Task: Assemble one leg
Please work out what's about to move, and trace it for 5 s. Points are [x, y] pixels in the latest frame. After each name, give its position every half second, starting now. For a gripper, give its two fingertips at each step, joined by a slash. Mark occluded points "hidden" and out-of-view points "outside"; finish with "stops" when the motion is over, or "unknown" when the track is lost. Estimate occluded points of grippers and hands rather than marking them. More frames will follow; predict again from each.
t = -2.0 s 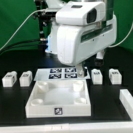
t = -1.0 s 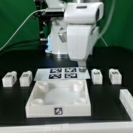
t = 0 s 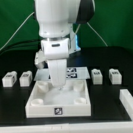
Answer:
white square tabletop: [59, 99] [59, 99] [59, 100] [68, 103] [79, 105] [91, 108] [97, 111] stops
gripper: [59, 88]/[58, 78] [64, 91]/[64, 82] [63, 87]/[63, 86] [63, 87]/[63, 86] [76, 90]/[76, 89] [90, 94]/[90, 93] [96, 95]/[95, 94] [96, 97]/[95, 93] [97, 101]/[93, 90] [97, 101]/[93, 90] [100, 91]/[101, 81]

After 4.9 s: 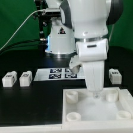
white table leg with tags: [115, 76] [115, 76] [115, 76] [115, 76] [115, 76] [115, 76] [115, 76] [116, 76] [117, 76] [117, 76] [117, 70]
gripper: [97, 95]/[97, 85] [107, 82]/[117, 74] [102, 80]/[120, 74] [112, 75]/[132, 71] [112, 72]/[132, 69] [111, 71]/[131, 68] [109, 76]/[128, 74] [108, 77]/[127, 75] [113, 77]/[122, 76] [113, 77]/[122, 76] [112, 65]/[121, 63]

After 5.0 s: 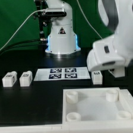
white table leg with tags: [117, 70] [113, 64] [113, 58] [111, 64] [114, 76] [125, 92] [125, 99] [123, 100] [122, 100] stops
gripper: [112, 65]/[121, 63] [111, 54]/[120, 52] [107, 53]/[119, 51] [97, 59]/[109, 57] [109, 72]/[123, 70] [119, 89]/[131, 87] [117, 95]/[129, 93] [115, 97]/[127, 95] [109, 100]/outside [107, 100]/outside [107, 99]/outside

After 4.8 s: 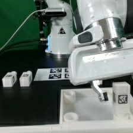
white square tabletop: [95, 111] [95, 111] [95, 111] [95, 111] [96, 110] [97, 110] stops
white table leg with tags: [121, 99] [121, 99] [122, 99] [122, 99] [123, 99] [123, 100] [124, 100] [125, 101] [124, 101] [125, 100] [127, 100]
gripper: [107, 100]/outside [108, 98]/outside [111, 96]/outside [111, 100]/outside [116, 98]/[129, 94] [118, 97]/[132, 97] [120, 97]/[131, 101] [120, 94]/outside [114, 97]/outside [113, 100]/outside [120, 98]/outside

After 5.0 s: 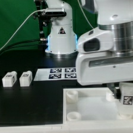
white table leg with tags: [127, 100] [126, 101] [125, 102] [126, 102] [126, 102] [126, 102] [125, 102] stops
gripper: [120, 98]/outside [118, 98]/[130, 102] [123, 97]/[126, 104] [120, 96]/outside [113, 99]/outside [114, 100]/outside [118, 99]/[131, 102] [122, 98]/[127, 104] [120, 96]/[132, 107] [114, 97]/outside [110, 102]/outside

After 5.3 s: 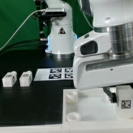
gripper: [117, 102]/outside [116, 101]/[129, 102] [122, 98]/[127, 104] [121, 97]/[127, 106] [116, 95]/outside [111, 100]/outside [111, 103]/outside [117, 100]/[131, 102] [124, 98]/[129, 104] [125, 97]/[124, 105] [125, 95]/[124, 108]

